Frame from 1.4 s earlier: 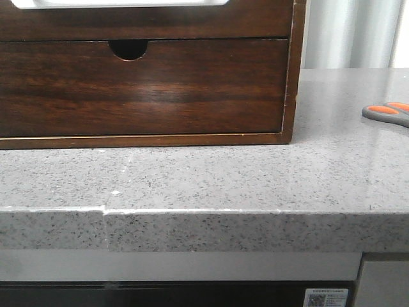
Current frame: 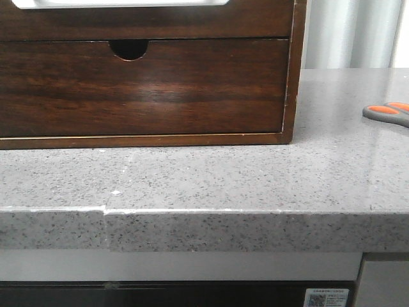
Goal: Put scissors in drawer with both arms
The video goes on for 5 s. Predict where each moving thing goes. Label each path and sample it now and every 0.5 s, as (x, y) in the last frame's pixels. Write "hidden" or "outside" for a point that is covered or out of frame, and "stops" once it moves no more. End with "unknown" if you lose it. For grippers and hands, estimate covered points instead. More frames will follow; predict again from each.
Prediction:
wooden drawer with white handle: (146, 19) (146, 19) (146, 19) (146, 19) (146, 19) (146, 19) (152, 22) (160, 25) (164, 27) stops

